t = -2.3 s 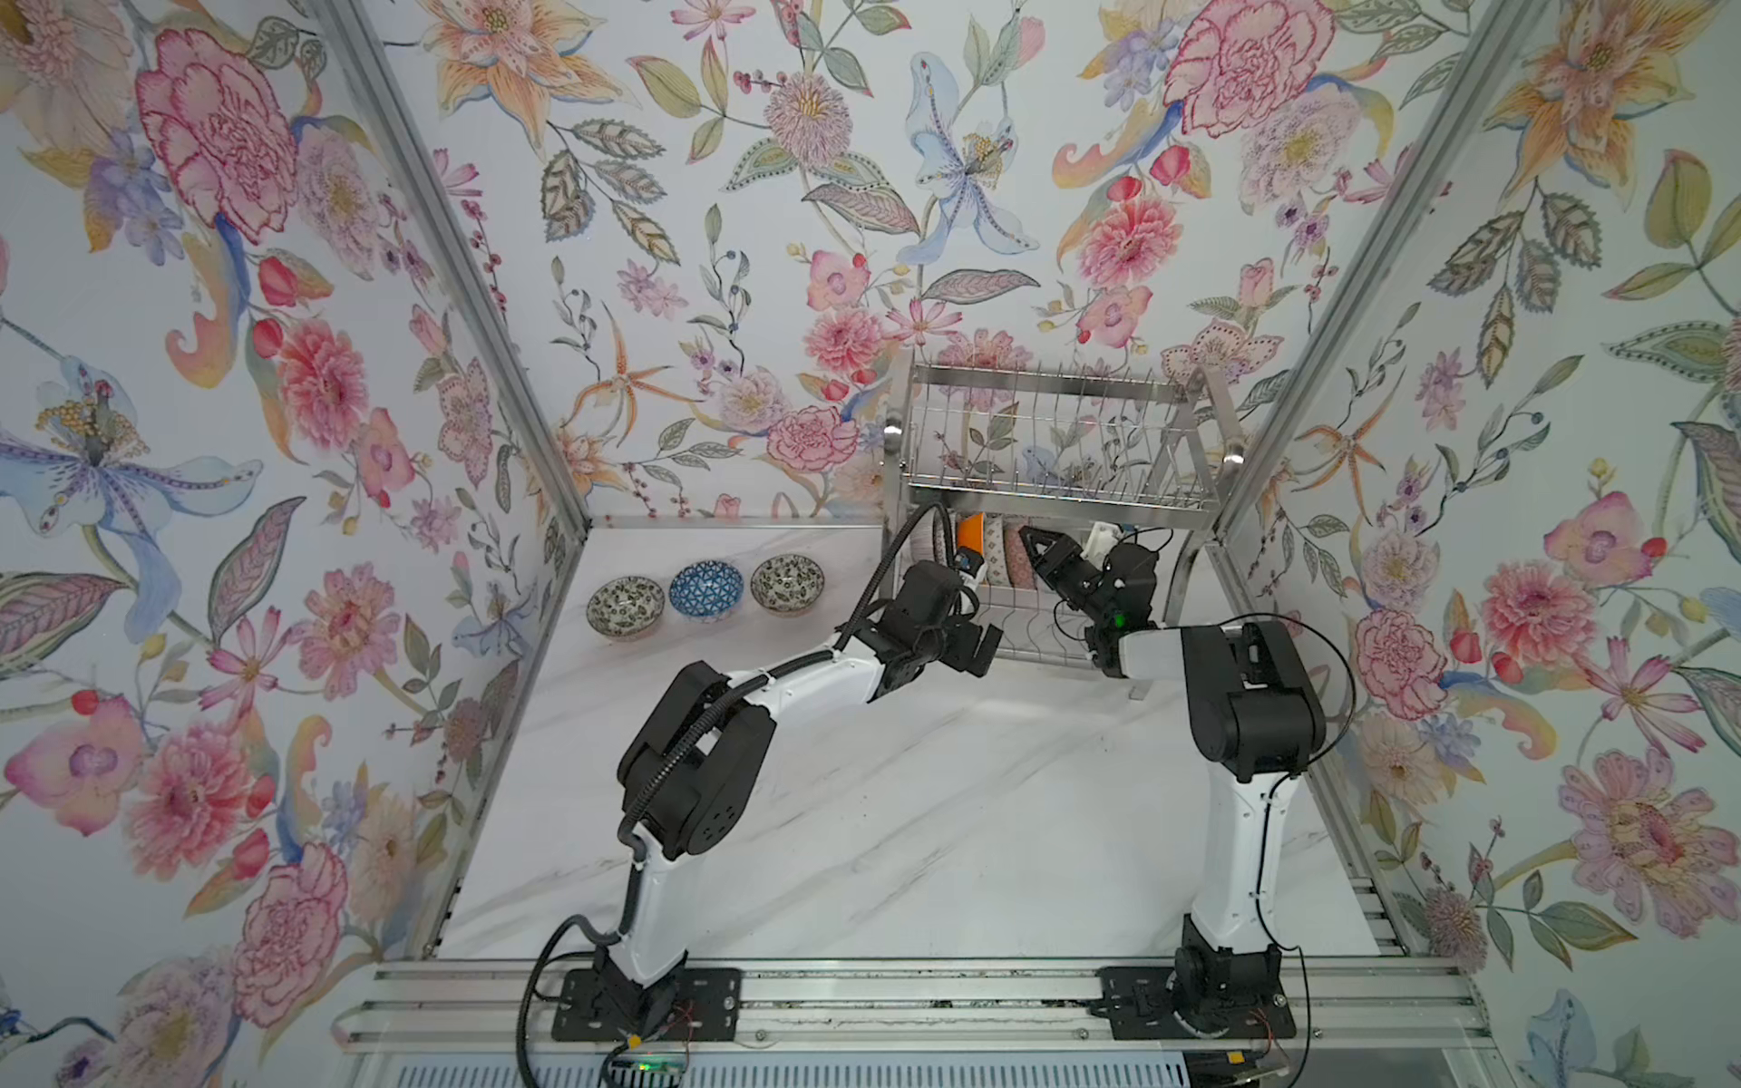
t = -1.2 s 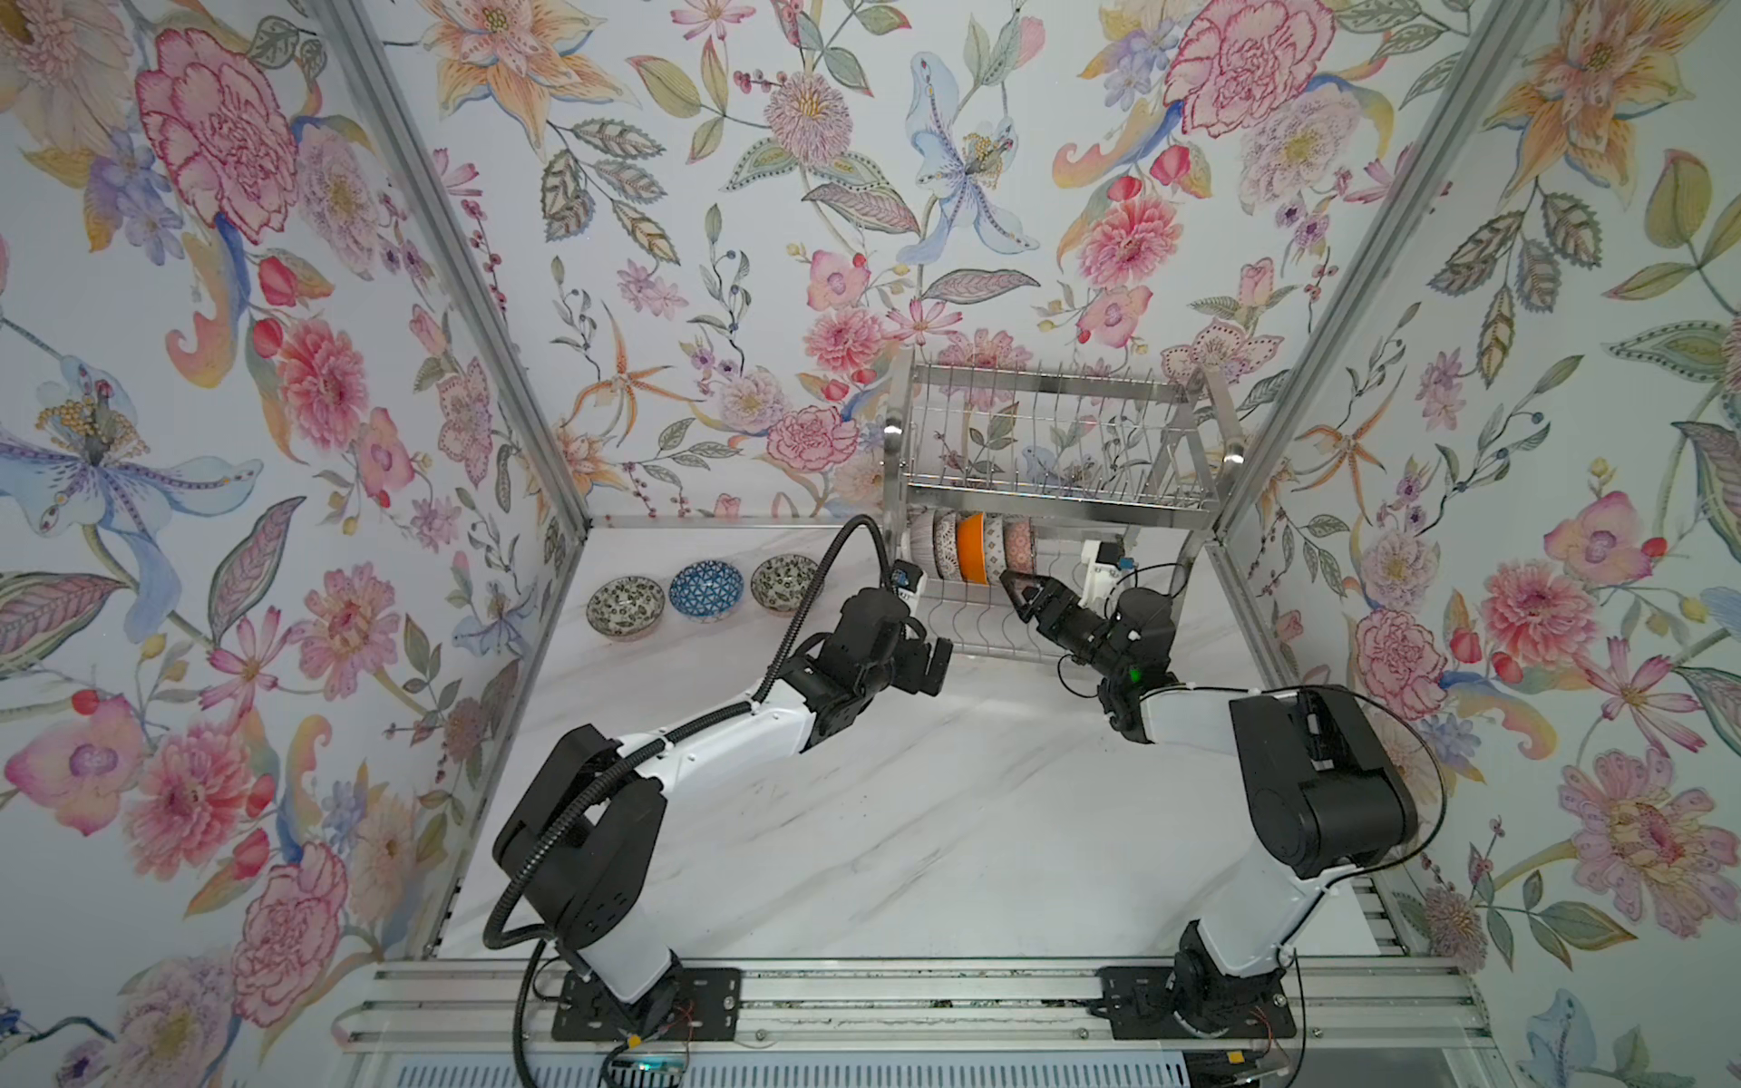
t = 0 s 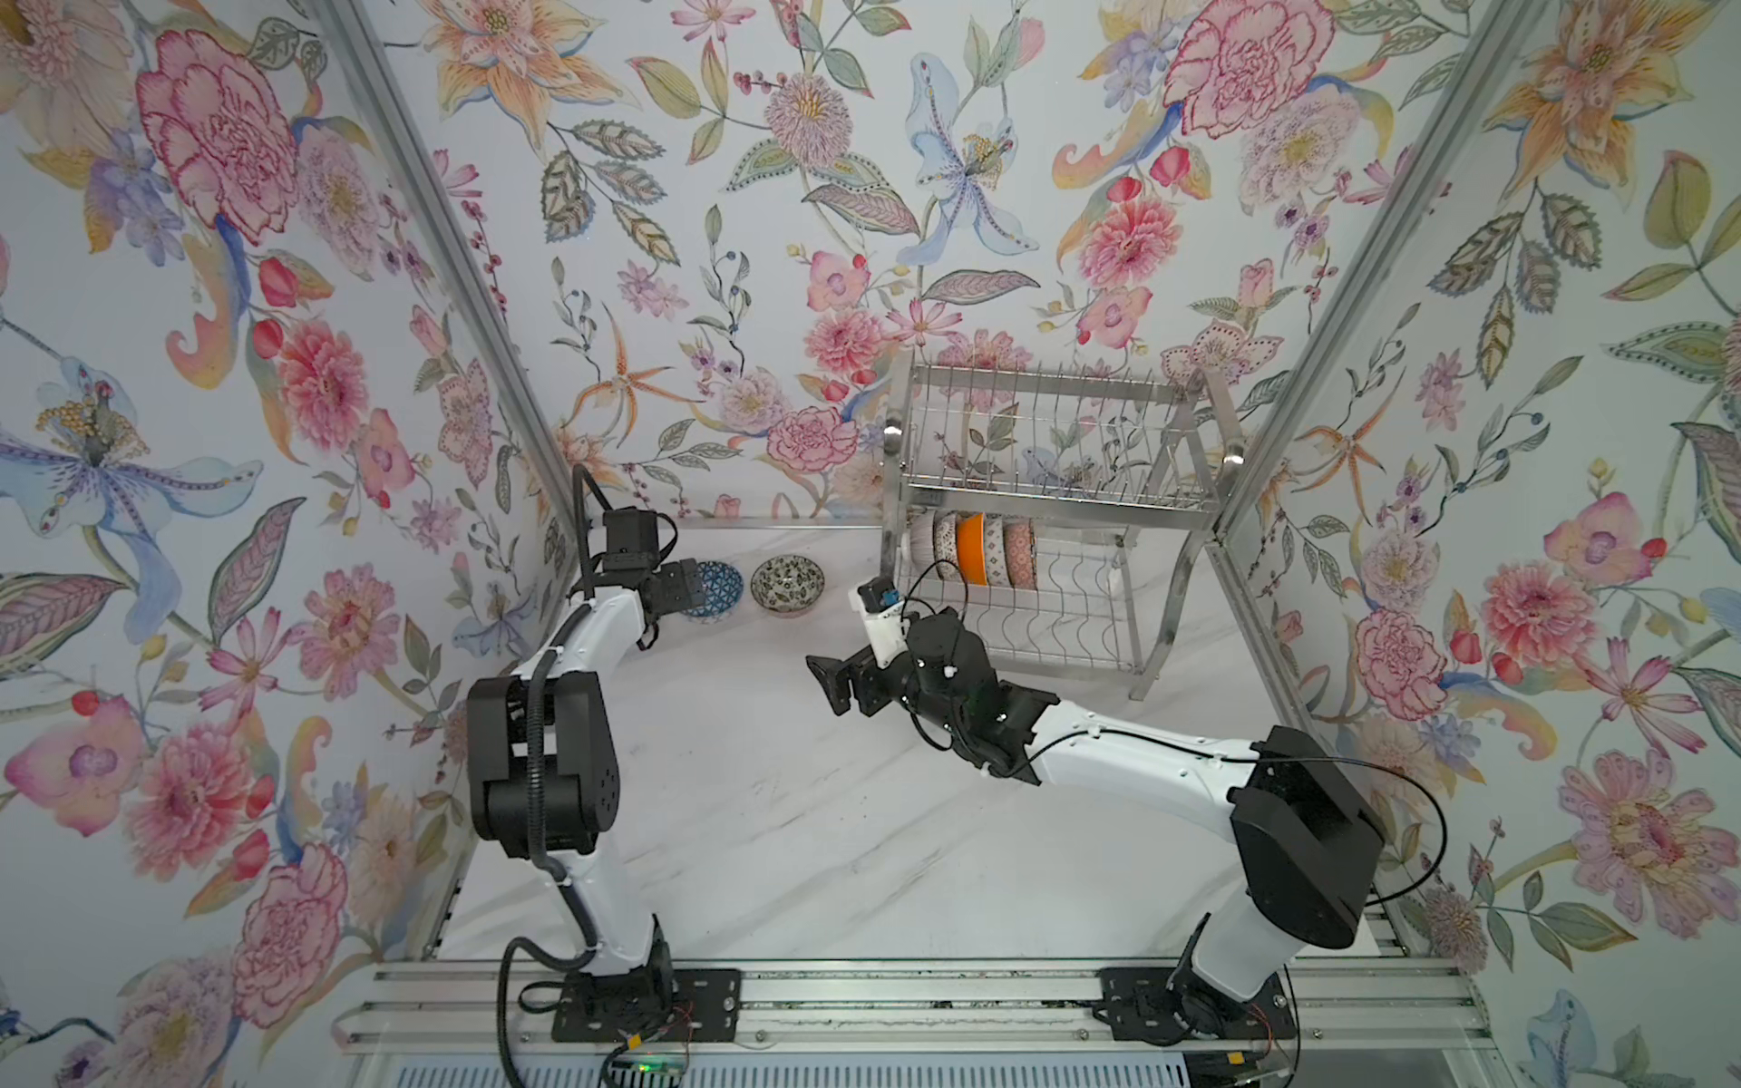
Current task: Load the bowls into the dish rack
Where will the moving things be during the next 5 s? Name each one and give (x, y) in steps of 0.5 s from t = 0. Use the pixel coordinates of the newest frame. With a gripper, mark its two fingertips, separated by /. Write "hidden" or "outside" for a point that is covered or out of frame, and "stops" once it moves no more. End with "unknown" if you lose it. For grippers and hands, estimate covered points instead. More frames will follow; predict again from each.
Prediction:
green patterned bowl with pink outside: (626, 604) (626, 604) (626, 604) (626, 604) (624, 608) (618, 623) (637, 643) (730, 667) (817, 691) (867, 707) (892, 704)
left gripper: (696, 563)/(696, 604) (676, 578)/(680, 617) (669, 584)/(675, 623) (671, 586)/(676, 627) (670, 586)/(674, 625) (669, 588)/(673, 626) (695, 604)/(698, 643) (793, 645)/(786, 688) (886, 684)/(869, 730) (935, 707)/(916, 753) (956, 704)/(937, 750)
right gripper: (805, 658)/(838, 713) (770, 652)/(800, 704) (765, 650)/(793, 702) (766, 652)/(794, 703) (764, 654)/(794, 706) (767, 657)/(798, 708) (791, 661)/(823, 713) (872, 671)/(901, 726) (944, 681)/(971, 738) (963, 689)/(986, 746) (974, 694)/(996, 748)

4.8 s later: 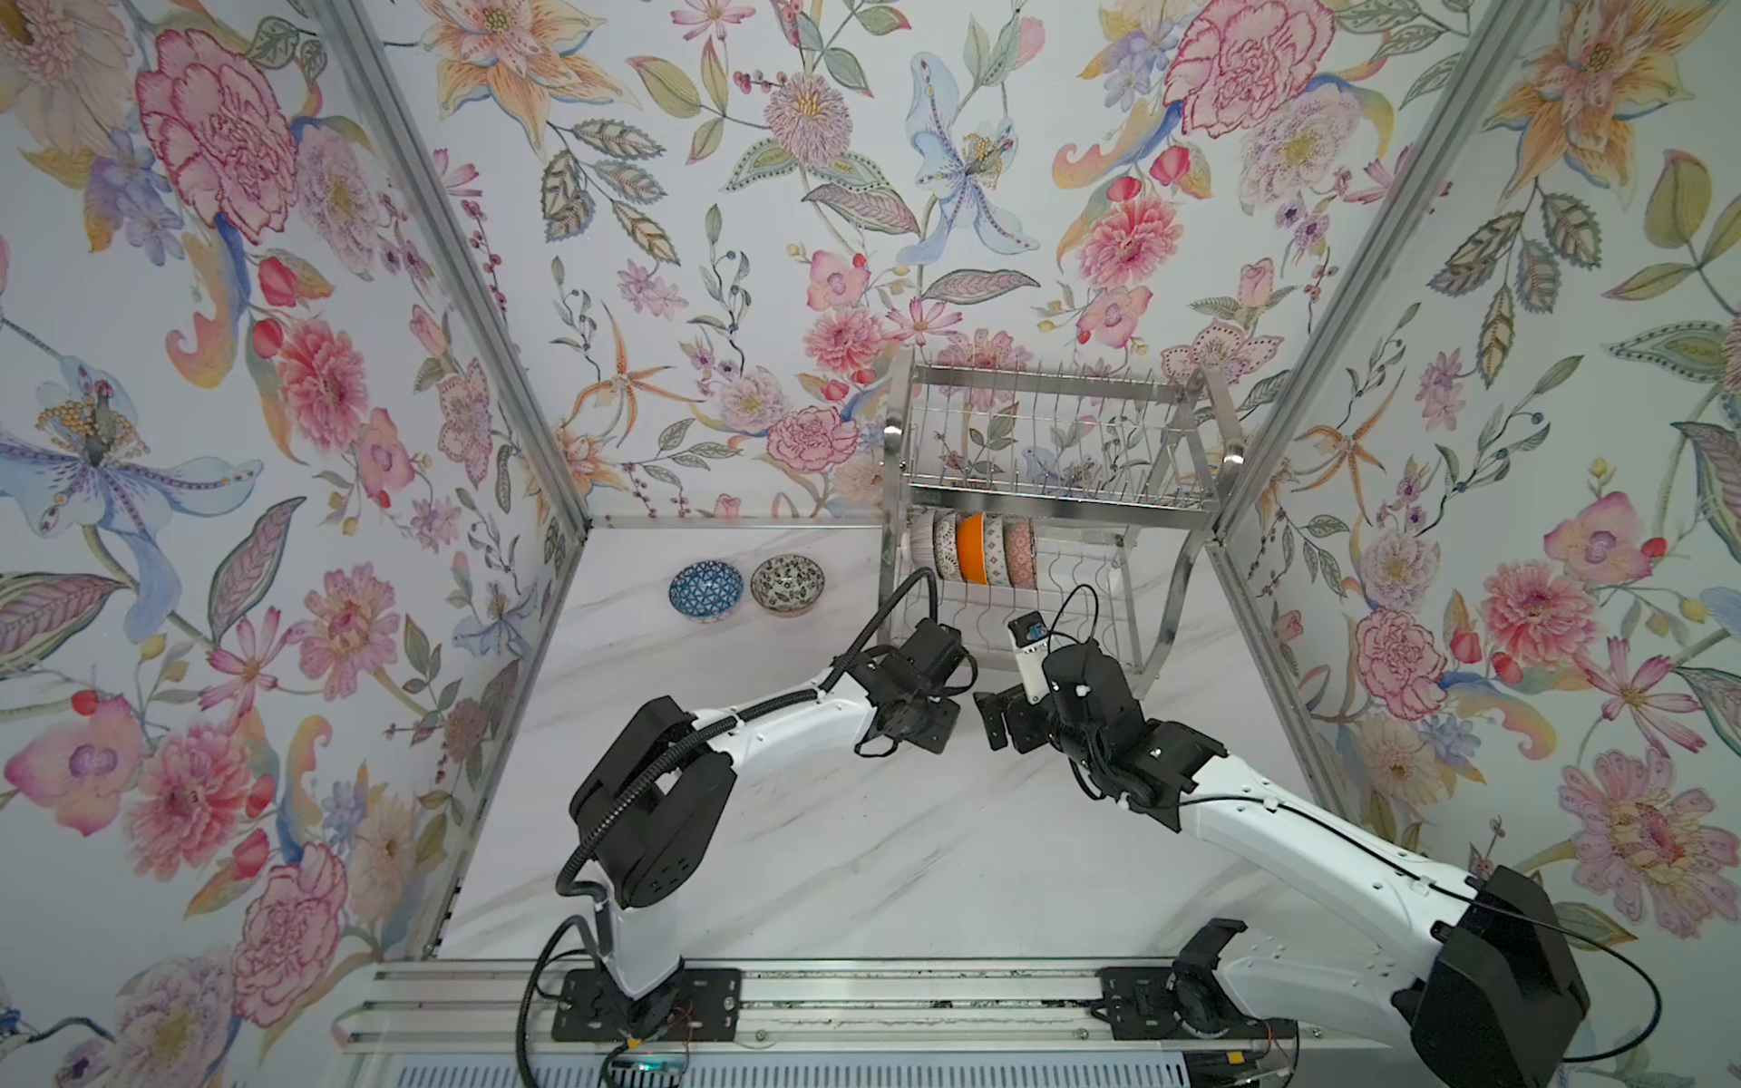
green patterned bowl with pink outside: (892, 704) (889, 703) (883, 701) (879, 699) (879, 699) (879, 699) (884, 698) (924, 683) (1033, 631) (1076, 609) (1058, 592)
left gripper: (960, 704)/(939, 753) (916, 697)/(898, 741) (856, 687)/(839, 728) (800, 677)/(783, 715) (800, 695)/(780, 731) (800, 704)/(778, 737) (806, 707)/(784, 742) (843, 701)/(818, 737) (925, 677)/(898, 715) (1003, 656)/(973, 691) (1025, 634)/(995, 667)
right gripper: (974, 694)/(993, 751) (947, 693)/(968, 745) (906, 692)/(928, 741) (868, 691)/(889, 737) (839, 699)/(858, 741) (831, 708)/(850, 751) (835, 704)/(857, 749) (875, 694)/(896, 741) (985, 624)/(1001, 669) (1040, 596)/(1054, 633) (1044, 572)/(1058, 607)

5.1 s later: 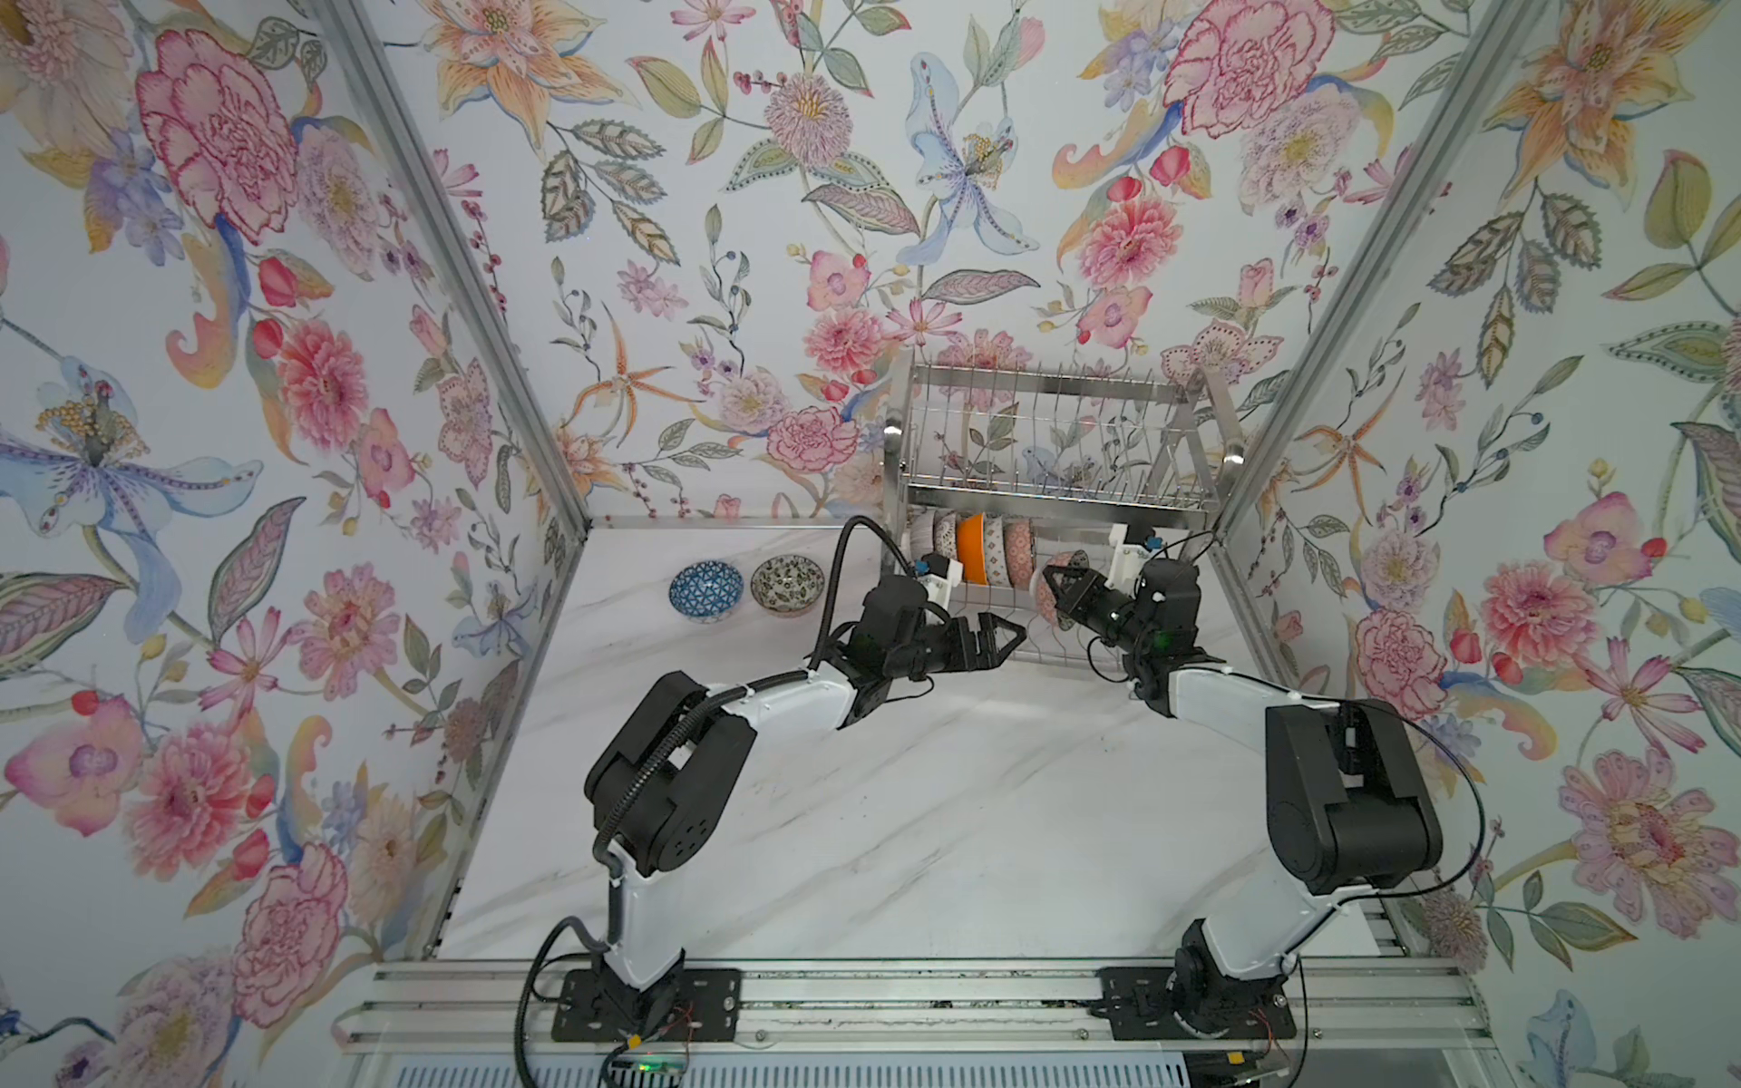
green patterned bowl with pink outside: (1055, 590) (1050, 566) stops
right gripper: (1045, 568)/(1058, 604) (1042, 544)/(1055, 582) stops

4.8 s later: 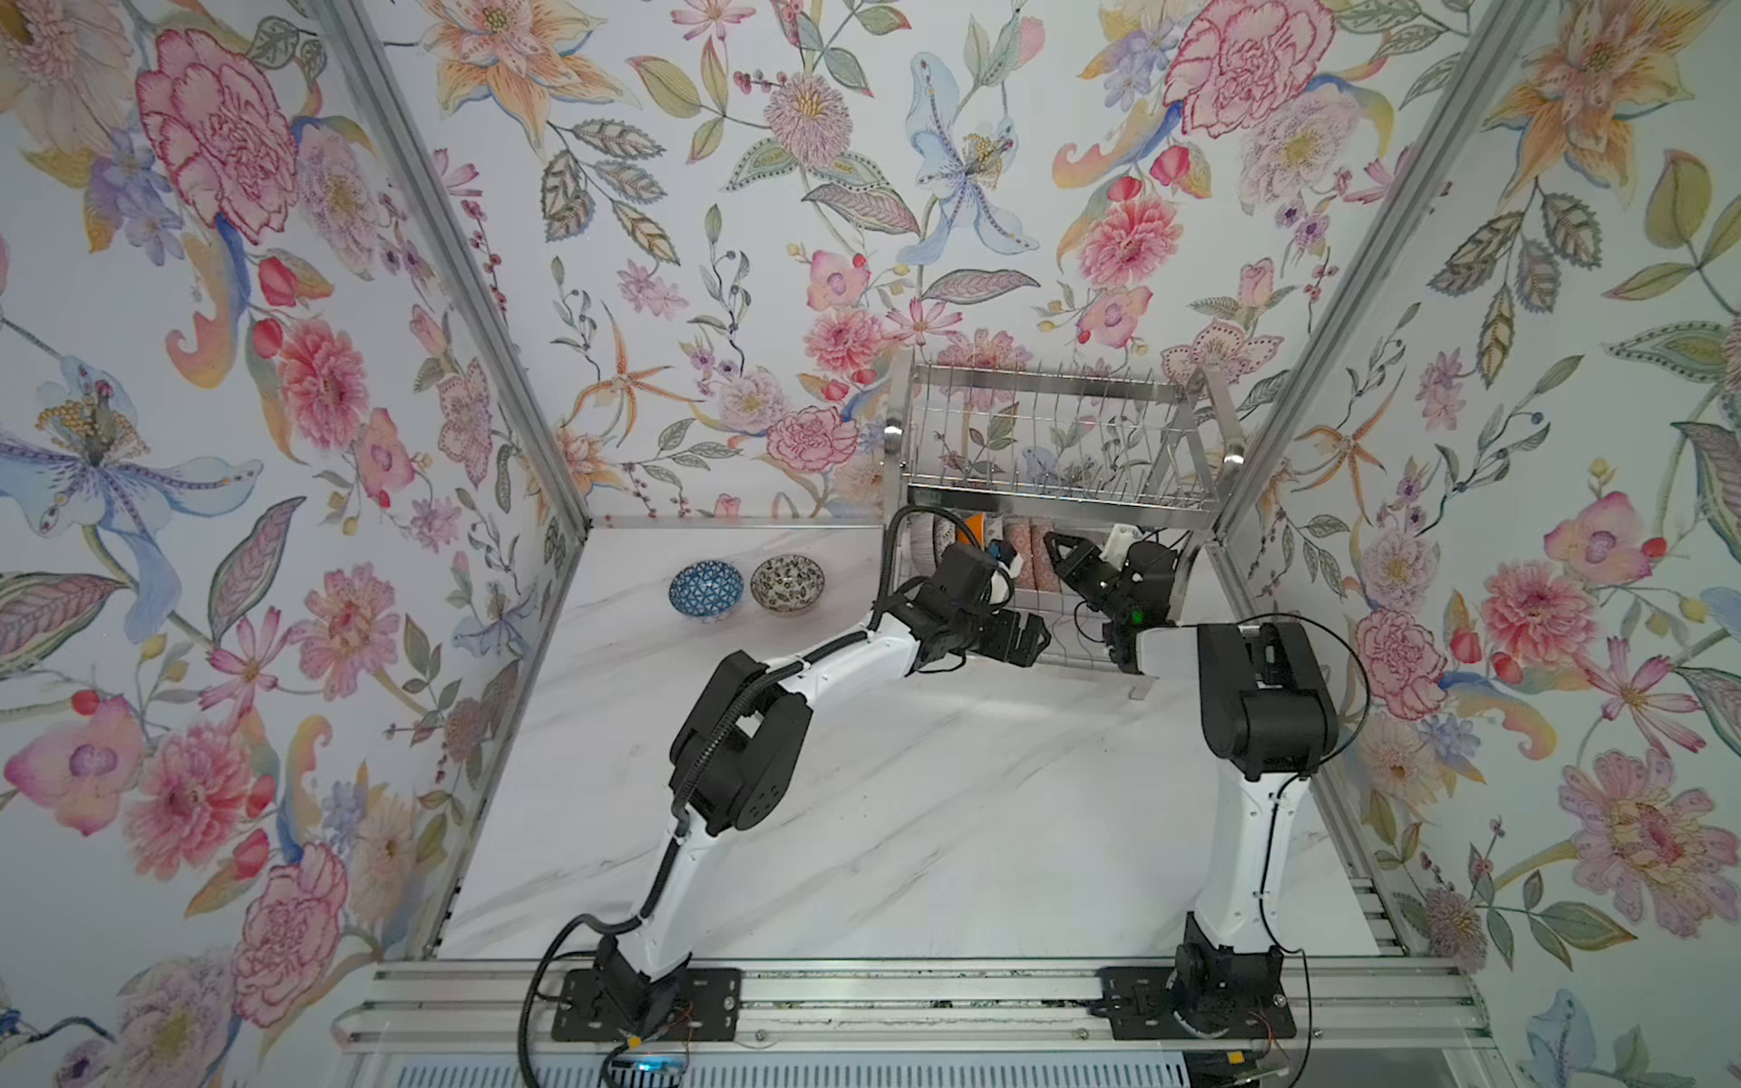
blue patterned bowl: (705, 588) (705, 588) (705, 588) (705, 588) (705, 588) (705, 588) (705, 588) (704, 593) (702, 601) (706, 614) (745, 650)
left gripper: (1050, 628)/(1031, 666) (1050, 634)/(1029, 674) (1039, 642)/(1017, 685) (999, 642)/(979, 688) (942, 637)/(925, 688) (789, 591)/(794, 636) (725, 582)/(743, 614) (704, 597)/(721, 623) (687, 615)/(702, 636) (680, 629)/(694, 648) (711, 647)/(723, 681)
right gripper: (1045, 533)/(1055, 568) (1047, 531)/(1057, 568) (1046, 541)/(1058, 579) (1018, 562)/(1035, 604) (974, 588)/(998, 636) (876, 630)/(910, 683) (824, 652)/(857, 704) (817, 651)/(850, 702) (818, 644)/(851, 696) (821, 642)/(853, 696) (860, 644)/(892, 698)

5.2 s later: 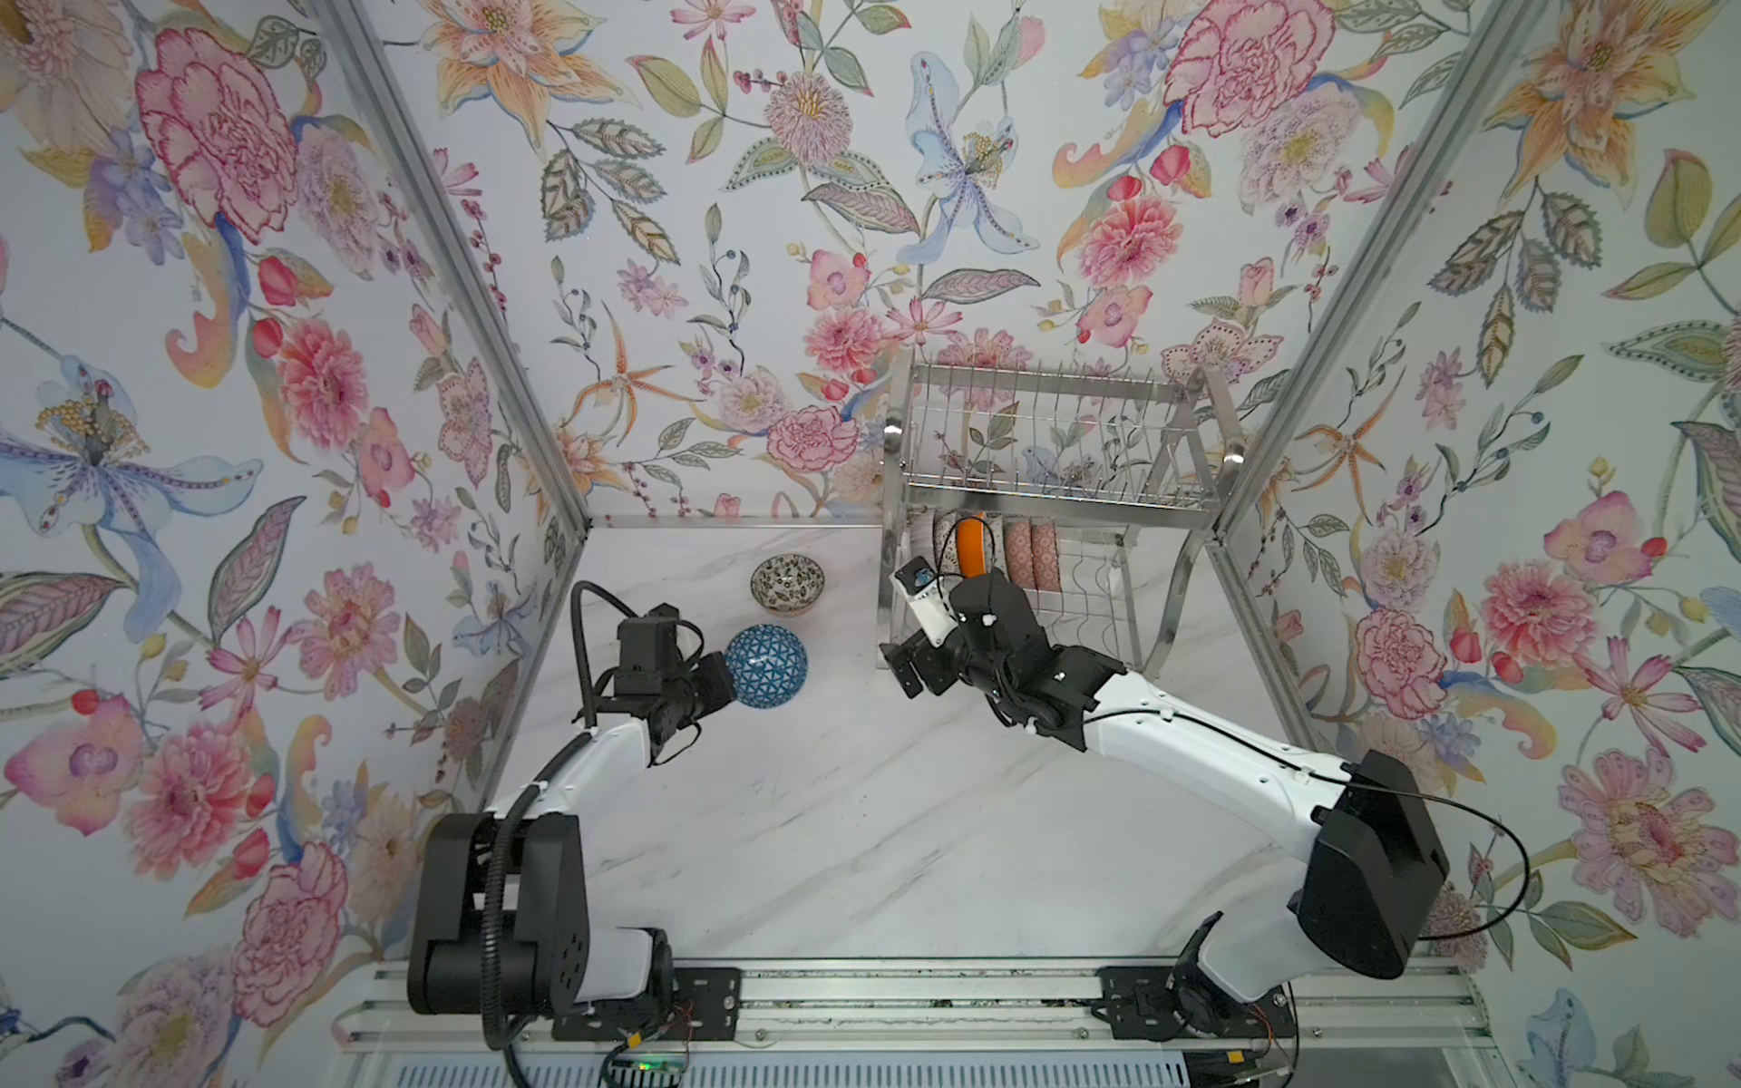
blue patterned bowl: (764, 666) (885, 712) (952, 726) (966, 702) (965, 704) (960, 702) hidden hidden hidden hidden (1265, 689)
left gripper: (726, 656)/(737, 696) (853, 687)/(853, 730) (925, 694)/(917, 737) (939, 675)/(933, 718) (934, 671)/(929, 715) (875, 632)/(869, 683) (853, 669)/(844, 718) (863, 670)/(851, 719) (904, 679)/(887, 728) (979, 665)/(956, 714) (1045, 659)/(1016, 708)
right gripper: (879, 645)/(911, 699) (942, 661)/(966, 713) (969, 680)/(990, 729) (982, 677)/(998, 726) (979, 680)/(995, 729) (932, 717)/(951, 763) (906, 723)/(925, 766) (914, 721)/(933, 762) (968, 711)/(982, 755) (1134, 663)/(1122, 707) (1244, 613)/(1217, 649)

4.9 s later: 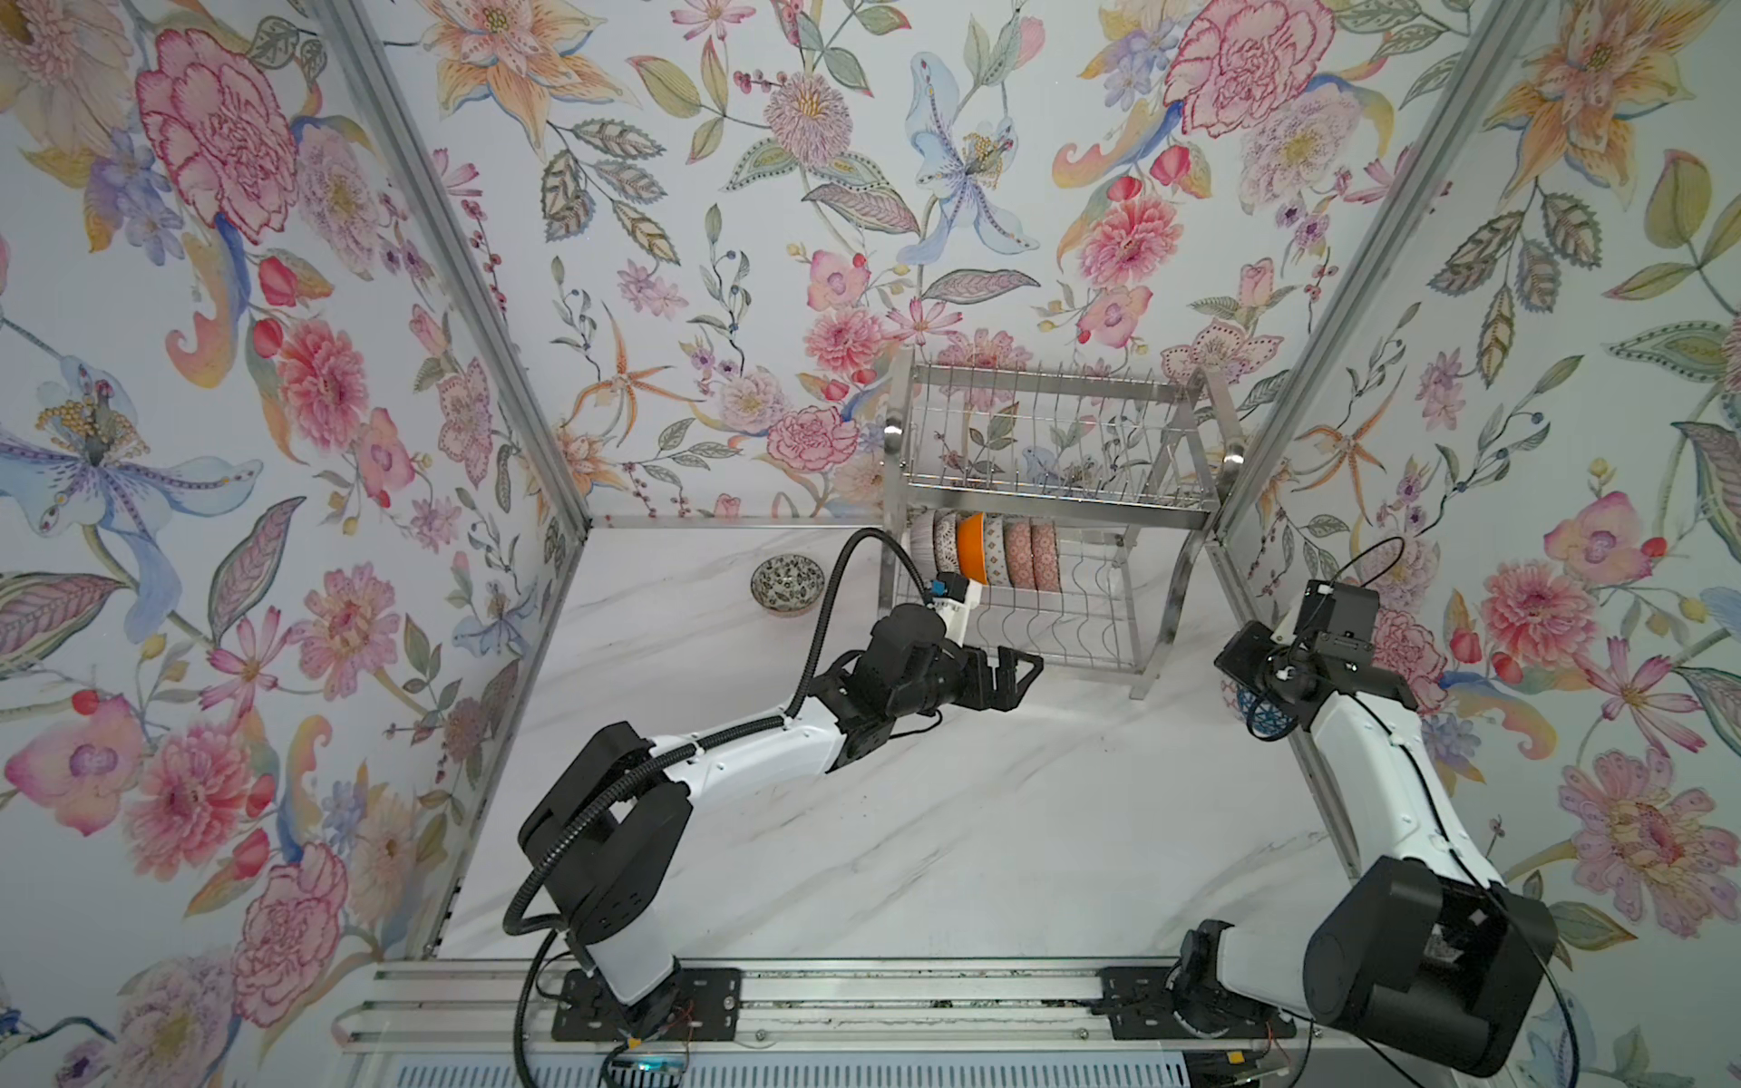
blue patterned bowl: (1268, 704) (1254, 626) (1213, 587) (1185, 569) (1159, 560) (1134, 551) (1116, 534) (1100, 530) (1089, 532) (1082, 534) (1075, 536)
left gripper: (1045, 658)/(1015, 707) (1047, 664)/(1020, 713) (1045, 664)/(1018, 713) (1049, 660)/(1023, 708) (1055, 653)/(1031, 700) (1062, 646)/(1040, 692) (1066, 645)/(1042, 691) (1072, 634)/(1049, 682) (1071, 623)/(1052, 673) (1066, 615)/(1049, 666) (1061, 607)/(1047, 658)
right gripper: (1243, 626)/(1216, 664) (1249, 560)/(1221, 590) (1212, 534)/(1193, 562) (1185, 523)/(1175, 550) (1161, 520)/(1162, 546) (1137, 517)/(1148, 542) (1127, 512)/(1143, 535) (1112, 511)/(1128, 533) (1098, 511)/(1116, 533) (1088, 511)/(1107, 533) (1077, 511)/(1099, 533)

